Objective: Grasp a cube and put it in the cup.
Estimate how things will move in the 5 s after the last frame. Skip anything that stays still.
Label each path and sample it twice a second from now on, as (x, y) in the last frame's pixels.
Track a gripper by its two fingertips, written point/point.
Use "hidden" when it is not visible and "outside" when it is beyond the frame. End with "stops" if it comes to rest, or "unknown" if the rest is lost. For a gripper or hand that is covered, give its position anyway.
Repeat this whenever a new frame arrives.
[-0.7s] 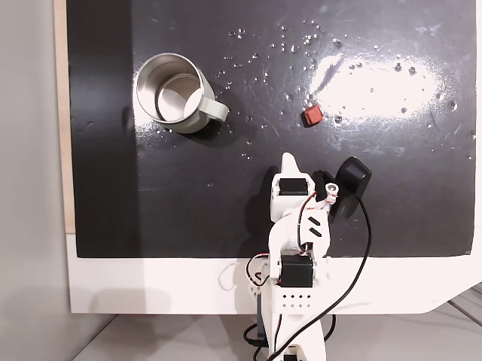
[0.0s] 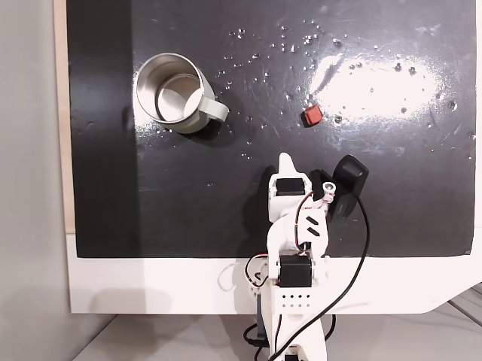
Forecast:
gripper: (289, 157)/(289, 157) (294, 156)/(294, 156) (306, 135)/(306, 135) (334, 115)/(334, 115) (333, 110)/(333, 110) (322, 115)/(322, 110) (318, 123)/(316, 98) (319, 129)/(317, 105) (321, 127)/(320, 104) (319, 123)/(317, 99) (318, 122)/(317, 106)

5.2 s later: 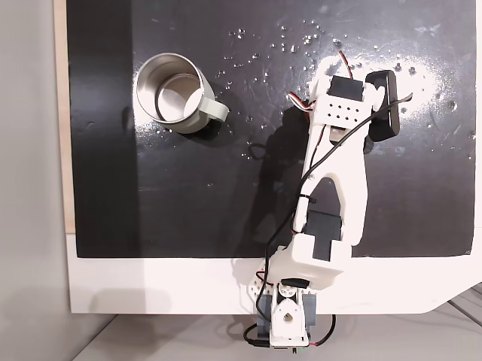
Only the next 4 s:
gripper: (318, 122)/(317, 108) (318, 121)/(318, 113) (317, 111)/(317, 102) (311, 97)/(310, 86) (291, 92)/(290, 81) (245, 61)/(243, 49) (192, 78)/(188, 68) (169, 89)/(163, 80) (171, 90)/(155, 66)

